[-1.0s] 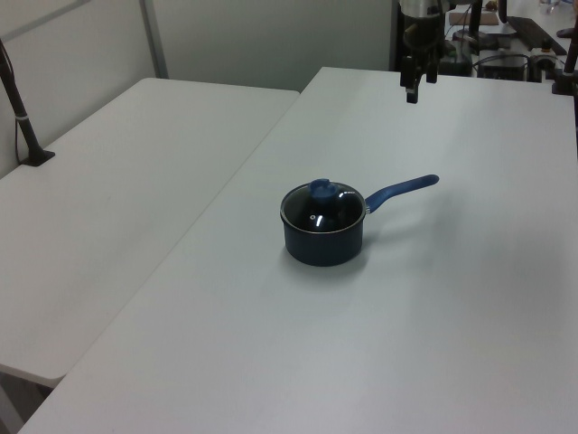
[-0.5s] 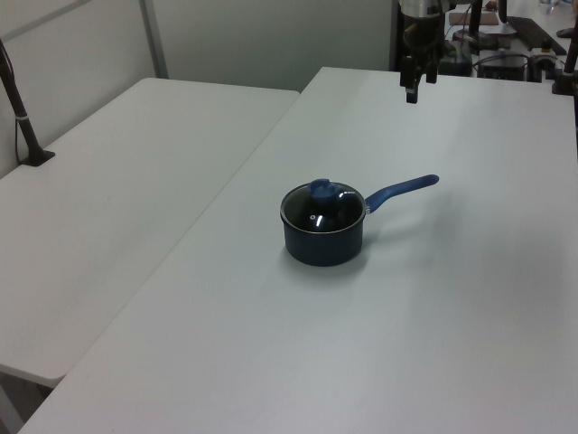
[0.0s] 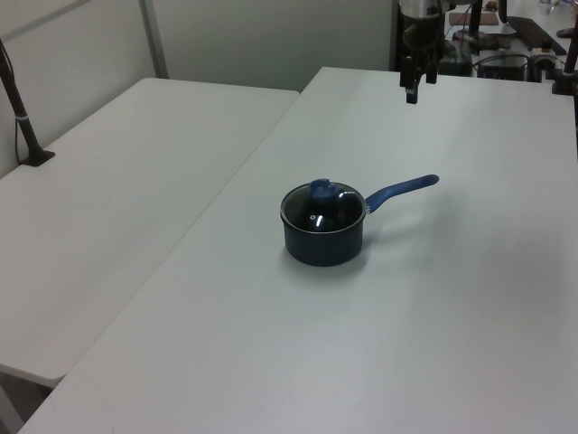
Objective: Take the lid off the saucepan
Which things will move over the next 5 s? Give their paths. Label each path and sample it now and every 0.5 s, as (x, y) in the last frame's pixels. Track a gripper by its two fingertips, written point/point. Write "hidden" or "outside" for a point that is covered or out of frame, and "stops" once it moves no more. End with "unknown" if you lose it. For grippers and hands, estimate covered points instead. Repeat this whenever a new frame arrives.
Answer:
glass lid with blue knob: (323, 206) (323, 206) (323, 206) (323, 206) (323, 206) (323, 206) (324, 206) (326, 199) (341, 171) (377, 120) (389, 145)
gripper: (430, 84)/(412, 103) (426, 86)/(408, 105) (382, 128)/(361, 146) (337, 164)/(309, 180) (328, 182)/(303, 200) (326, 181)/(305, 199) (333, 181)/(313, 202) (330, 186)/(315, 202) (342, 148)/(325, 162) (390, 101)/(375, 110) (398, 133)/(384, 143)

